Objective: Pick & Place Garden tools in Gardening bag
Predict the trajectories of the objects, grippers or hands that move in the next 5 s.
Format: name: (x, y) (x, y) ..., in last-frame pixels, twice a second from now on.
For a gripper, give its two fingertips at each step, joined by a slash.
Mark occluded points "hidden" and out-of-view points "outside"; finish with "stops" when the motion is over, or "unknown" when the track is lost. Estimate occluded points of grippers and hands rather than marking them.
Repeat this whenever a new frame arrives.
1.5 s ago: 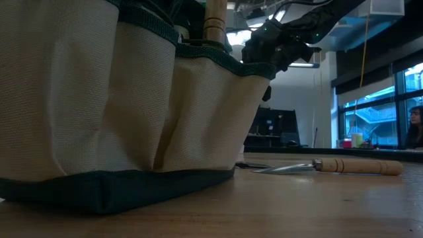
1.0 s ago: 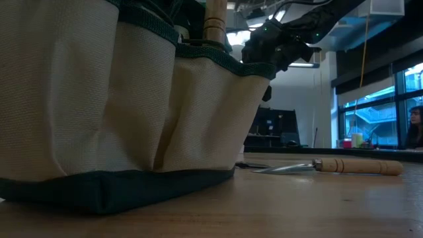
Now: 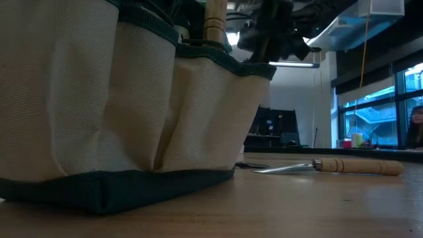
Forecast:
black robot gripper: (215, 61)/(223, 65) (209, 38)/(217, 41) (203, 15)/(211, 17) (198, 7)/(206, 8) outside outside outside outside outside outside outside

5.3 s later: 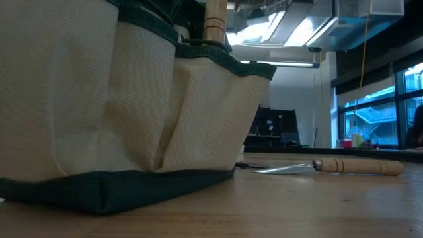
beige canvas gardening bag with green trim: (119, 96) (119, 96) (119, 96) (119, 96) (119, 96) (137, 96) (181, 97) (225, 97) stops
metal trowel with wooden handle: (334, 167) (334, 167) (334, 167) (334, 167) (334, 167) (336, 167) (340, 167) (345, 167) stops

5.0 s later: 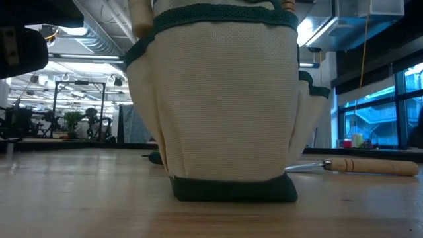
beige canvas gardening bag with green trim: (225, 97) (225, 97) (224, 97) (224, 97) (225, 96) (230, 96) (241, 96) (249, 95) stops
wooden-handled garden tool: (139, 10) (149, 5) hidden hidden (142, 6) (159, 8) (174, 9) (184, 6) (173, 2) (159, 5) (159, 9)

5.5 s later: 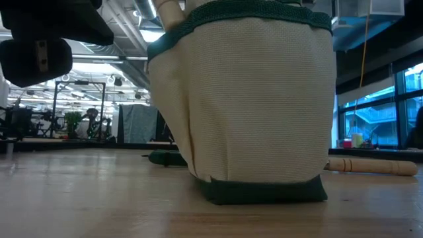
beige canvas gardening bag with green trim: (249, 95) (254, 95) (252, 95) (252, 95) (254, 95) (259, 95) (269, 96) (274, 97) stops
wooden-handled garden tool: (169, 11) (186, 11) (175, 12) (178, 11) (182, 11) (189, 9) (198, 5) hidden hidden hidden hidden

